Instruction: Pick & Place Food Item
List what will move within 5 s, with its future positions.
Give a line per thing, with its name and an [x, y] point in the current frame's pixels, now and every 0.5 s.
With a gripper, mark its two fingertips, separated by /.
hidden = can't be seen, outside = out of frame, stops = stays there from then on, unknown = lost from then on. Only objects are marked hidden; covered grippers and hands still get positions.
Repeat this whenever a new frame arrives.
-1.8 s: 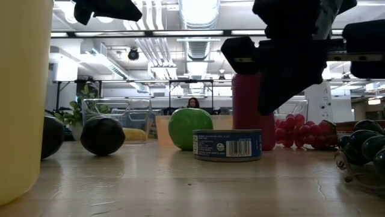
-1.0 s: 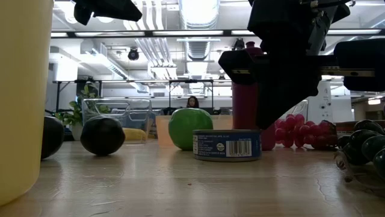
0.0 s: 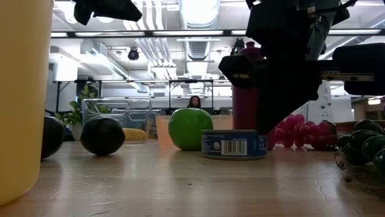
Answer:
blue tuna can: [234, 145] [235, 145] [243, 128] [251, 125] [255, 124] stops
robot's right gripper: [263, 136]/[263, 136] [265, 137]/[265, 137] [276, 143]/[276, 143] [277, 144]/[277, 144] [281, 146]/[281, 146] [285, 133]/[285, 133] [300, 113]/[299, 113] [306, 82]/[306, 82] [304, 68]/[304, 68] [284, 59]/[284, 59] [284, 26]/[284, 26]

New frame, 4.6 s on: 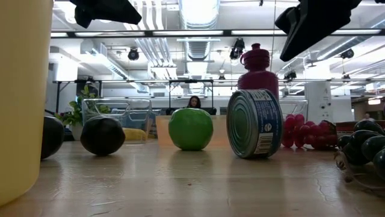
robot's right gripper: [284, 59]/[284, 59] [283, 25]/[283, 25] [285, 27]/[285, 27] [291, 22]/[291, 31] [287, 17]/[288, 37] [279, 12]/[285, 34] [262, 56]/[275, 69] [246, 73]/[261, 82] [238, 79]/[261, 88] [231, 106]/[264, 113] [229, 111]/[260, 115]

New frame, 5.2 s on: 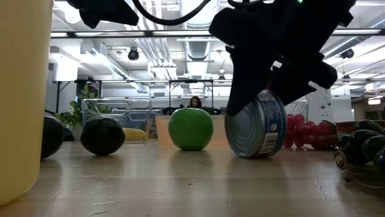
blue tuna can: [256, 124] [255, 124] [254, 124] [253, 123] [252, 123] [252, 122] [251, 117] [245, 74] [236, 10] [224, 7] [213, 41]
robot's right gripper: [232, 112]/[256, 116] [237, 113]/[248, 115] [237, 113]/[248, 114] [235, 112]/[246, 113] [236, 112]/[246, 112] [235, 111]/[244, 110] [236, 110]/[245, 110] [228, 63]/[237, 68] outside outside [207, 36]/[214, 39]

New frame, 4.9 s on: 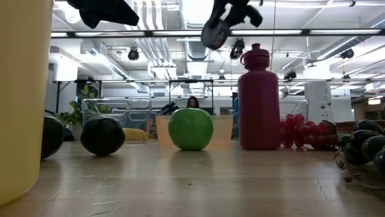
blue tuna can: [215, 34] [207, 69] [209, 93] [210, 101] [210, 109] [211, 117] [210, 121] hidden hidden hidden hidden
robot's right gripper: [209, 28]/[216, 32] [202, 65]/[209, 67] [204, 88]/[211, 89] [205, 103]/[212, 104] [207, 109]/[214, 109] [205, 111]/[213, 112] [205, 112]/[214, 112] [207, 113]/[217, 114] [206, 112]/[218, 113] [205, 85]/[217, 87] [206, 40]/[217, 44]

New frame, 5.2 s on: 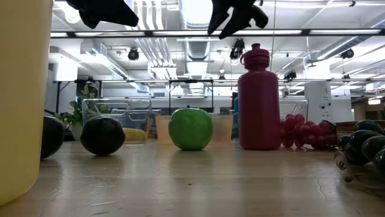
teal can with red stripe: [361, 136] [361, 136] [361, 136] [361, 136] [361, 136] [361, 136] [360, 136] [342, 138] [300, 140] [270, 142] [267, 142]
robot's right gripper: [211, 34]/[220, 37] [231, 18]/[238, 23] [288, 27]/[287, 36] [329, 53]/[327, 59] [349, 96]/[351, 99] [354, 103]/[356, 105] [357, 127]/[359, 128] [339, 127]/[340, 127] [284, 125]/[285, 125] [243, 119]/[244, 119] [235, 41]/[236, 43]

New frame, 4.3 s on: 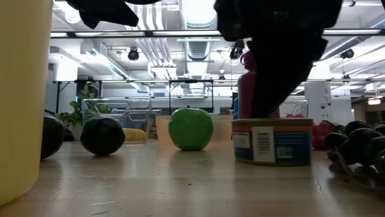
teal can with red stripe: [272, 142] [268, 142] [264, 142] [263, 142] [263, 142] [263, 142] [263, 142] [263, 142] [263, 142] [265, 142] [271, 137]
robot's right gripper: [254, 121]/[255, 121] [233, 82]/[235, 83] [250, 5]/[251, 7] [279, 18]/[280, 20] [299, 63]/[300, 64] [287, 93]/[288, 94] [286, 106]/[288, 107] [283, 110]/[285, 111] [284, 113]/[285, 113] [287, 120]/[289, 121] [301, 129]/[303, 129]

